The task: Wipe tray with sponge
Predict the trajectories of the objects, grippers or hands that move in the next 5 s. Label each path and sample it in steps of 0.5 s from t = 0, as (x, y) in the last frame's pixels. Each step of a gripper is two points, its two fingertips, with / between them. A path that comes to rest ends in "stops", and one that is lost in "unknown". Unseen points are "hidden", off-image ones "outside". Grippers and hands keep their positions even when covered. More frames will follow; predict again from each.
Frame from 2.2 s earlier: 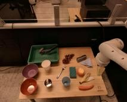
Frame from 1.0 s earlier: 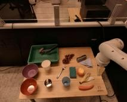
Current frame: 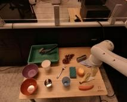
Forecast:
robot's right gripper: (92, 75)/(87, 60) (88, 74)/(82, 61) (86, 73)/(79, 60) (84, 72)/(76, 60) (82, 71)/(73, 60) (81, 71)/(72, 60) (80, 71)/(70, 61) (79, 71)/(69, 62) (78, 72)/(68, 63) (78, 73)/(68, 64) (78, 73)/(68, 64)

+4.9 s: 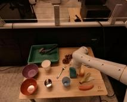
robot's right gripper: (77, 73)/(67, 65) (76, 73)/(68, 64) (75, 75)/(68, 64) (74, 76)/(69, 64) (75, 75)/(70, 64) (75, 75)/(71, 64) (75, 74)/(72, 66) (74, 72)/(72, 68) (75, 75)/(71, 65) stops

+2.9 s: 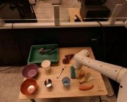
green sponge: (74, 72) (73, 72) (73, 72) (73, 72) (73, 72) (72, 72) (72, 72) (72, 72) stops
robot's right gripper: (75, 75)/(72, 65) (74, 72)/(72, 68) (74, 74)/(71, 66) (75, 76)/(71, 65) (74, 76)/(70, 65) (74, 76)/(70, 65) (74, 76)/(69, 65) stops

